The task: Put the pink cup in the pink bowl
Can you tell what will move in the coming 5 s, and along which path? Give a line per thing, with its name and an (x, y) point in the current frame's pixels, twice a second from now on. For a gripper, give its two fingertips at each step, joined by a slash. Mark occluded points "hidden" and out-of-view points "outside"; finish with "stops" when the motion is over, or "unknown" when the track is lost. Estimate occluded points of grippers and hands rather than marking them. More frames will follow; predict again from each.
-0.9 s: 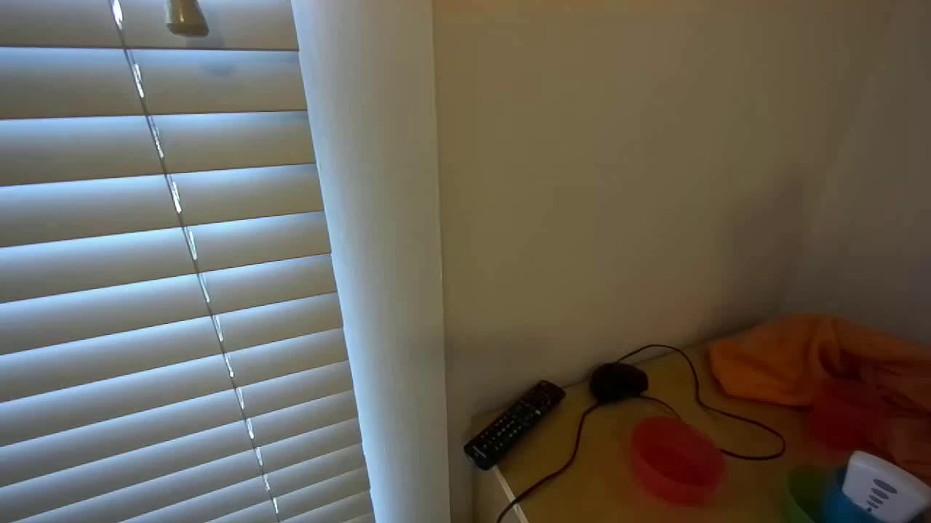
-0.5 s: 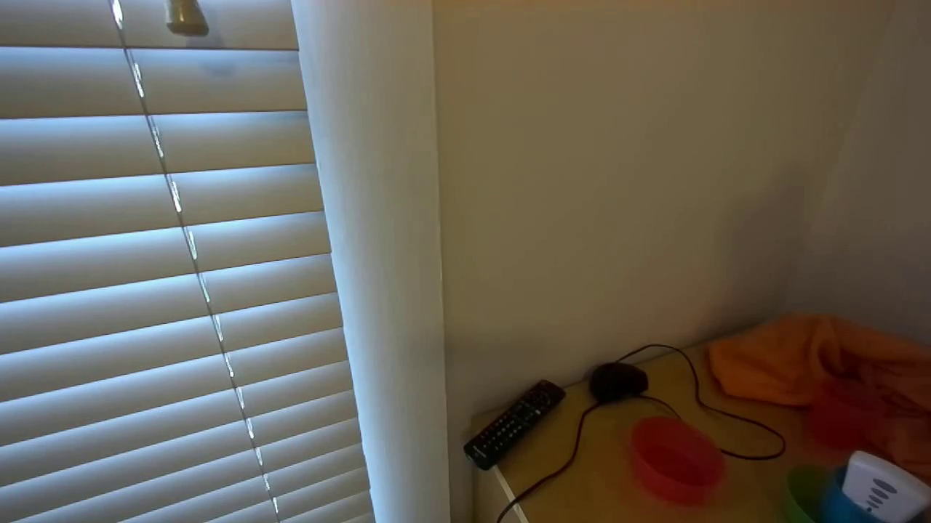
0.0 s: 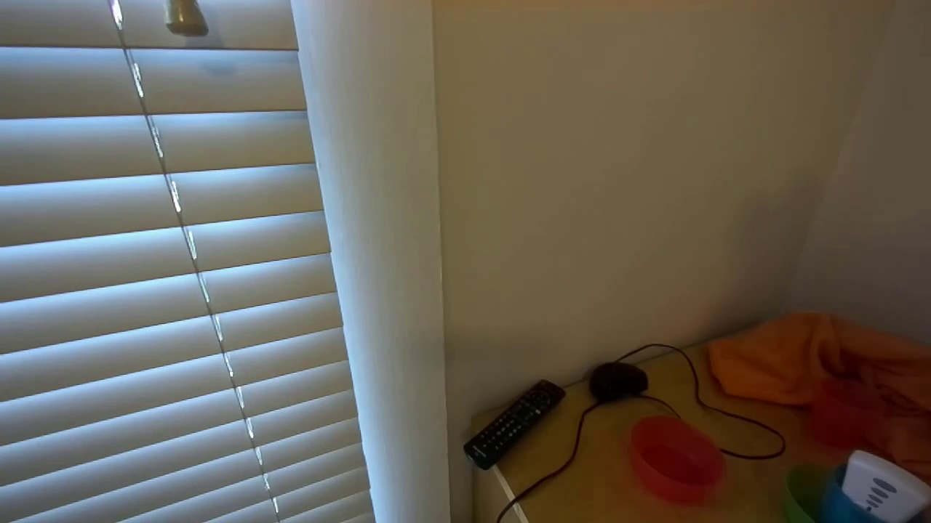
pink cup: (844, 414) (844, 414) (844, 414) (844, 414) (844, 414) (843, 414) (838, 409) (828, 374) (793, 337) (750, 341) (702, 370)
black robot gripper: outside (908, 352)/(915, 312) (886, 373)/(882, 335) (892, 388)/(882, 356) (865, 391)/(857, 366) (856, 404)/(849, 380) (864, 405)/(859, 394) (856, 370)/(852, 361) (819, 330)/(815, 321) (773, 333)/(770, 324) (722, 364)/(719, 355)

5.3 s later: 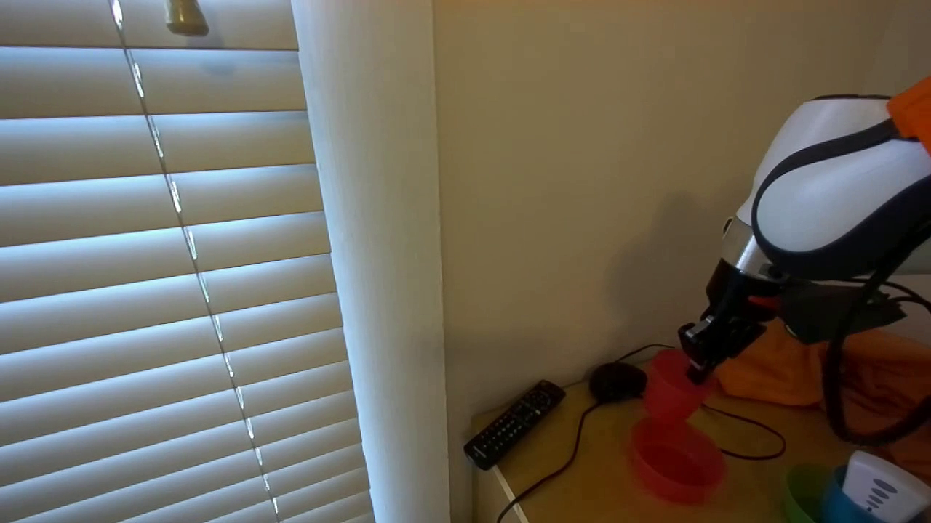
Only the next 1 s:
pink cup: (676, 386) (672, 413) (668, 440)
black robot gripper: (695, 381)/(692, 372) (690, 406)/(687, 397) (684, 431)/(681, 422)

